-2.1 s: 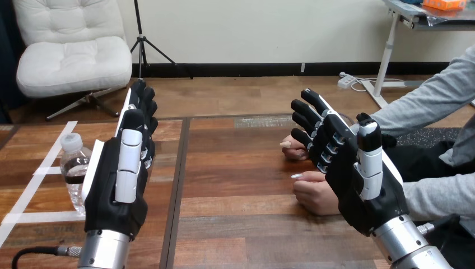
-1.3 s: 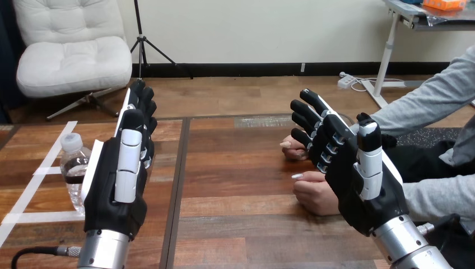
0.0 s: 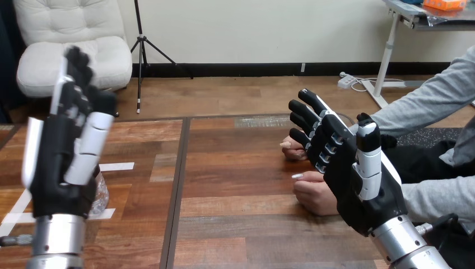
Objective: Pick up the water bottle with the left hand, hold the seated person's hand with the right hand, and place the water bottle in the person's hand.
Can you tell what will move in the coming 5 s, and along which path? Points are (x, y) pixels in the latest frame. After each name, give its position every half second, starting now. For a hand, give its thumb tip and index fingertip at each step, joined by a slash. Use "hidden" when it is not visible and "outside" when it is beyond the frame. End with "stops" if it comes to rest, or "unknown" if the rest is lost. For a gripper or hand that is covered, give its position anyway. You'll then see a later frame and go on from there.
left robot hand: (106, 95)/(73, 49) (77, 89)/(44, 37) (47, 83)/(17, 29) (9, 80)/(0, 33) (10, 86)/(0, 46) (12, 93)/(0, 58) (23, 97)/(2, 71) (39, 99)/(7, 83) (50, 99)/(17, 93) (56, 102)/(23, 103) (59, 108)/(22, 113)

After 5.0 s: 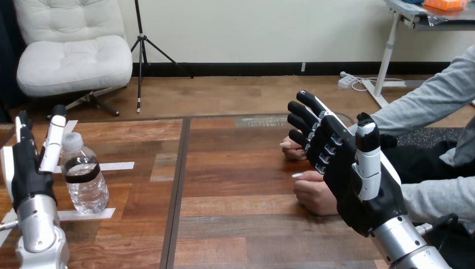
clear water bottle with white cap: (84, 176) (84, 176) (84, 176) (84, 176) (84, 176) (84, 176) (88, 174) (96, 171) (102, 169) stops
left robot hand: (59, 108)/(22, 114) (55, 110)/(19, 118) (50, 111)/(16, 121) (48, 115)/(16, 129) (53, 122)/(19, 138) (59, 128)/(20, 142) (66, 128)/(16, 137) (79, 126)/(13, 125) (86, 126)/(14, 116) (87, 125)/(18, 116) (80, 120)/(23, 123)

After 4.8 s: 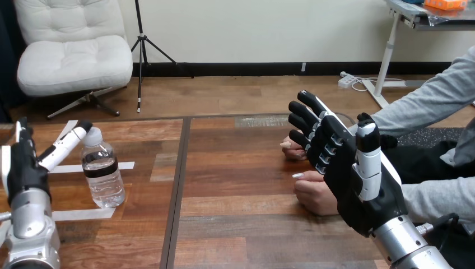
left robot hand: (87, 123)/(22, 120) (71, 117)/(24, 126) (54, 113)/(24, 130) (56, 113)/(24, 130) (61, 114)/(24, 128) (68, 116)/(25, 126) (73, 117)/(28, 124) (79, 117)/(30, 120) (88, 124)/(27, 120) (90, 124)/(29, 116) (87, 121)/(29, 115)

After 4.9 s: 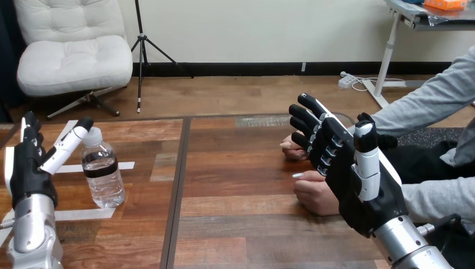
left robot hand: (88, 121)/(29, 114) (85, 120)/(30, 115) (97, 135)/(38, 122) (108, 149)/(45, 128) (118, 162)/(51, 134) (117, 166)/(48, 139) (117, 169)/(47, 145) (117, 169)/(49, 151) (117, 167)/(49, 151) (115, 160)/(46, 145) (120, 153)/(54, 138)

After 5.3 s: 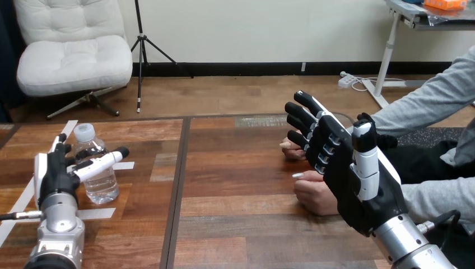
clear water bottle with white cap: (96, 165) (96, 165) (97, 164) (99, 164) (99, 163) (100, 163) (102, 163) (108, 163) (111, 164) stops
left robot hand: (125, 152)/(62, 137) (130, 151)/(68, 136) (134, 150)/(72, 136) (136, 149)/(75, 135) (137, 152)/(79, 139) (136, 159)/(84, 142) (139, 163)/(91, 146) (139, 159)/(96, 145) (141, 157)/(100, 144) stops

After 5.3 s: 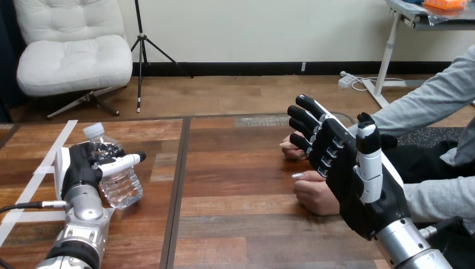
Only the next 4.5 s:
clear water bottle with white cap: (114, 166) (113, 162) (112, 153) (111, 146) (110, 140) (111, 137) (112, 134) stops
left robot hand: (142, 156)/(103, 145) (143, 153)/(103, 140) (143, 148)/(104, 126) (144, 143)/(106, 117) (144, 138)/(106, 110) (145, 135)/(106, 107) (146, 132)/(106, 104) stops
right robot hand: (367, 126)/(299, 99) (365, 126)/(299, 99) (362, 128)/(298, 100) (354, 133)/(298, 106) (339, 141)/(300, 112) (326, 158)/(304, 121) (314, 175)/(308, 130) (310, 185)/(314, 134) (317, 187)/(321, 133) (324, 190)/(326, 136)

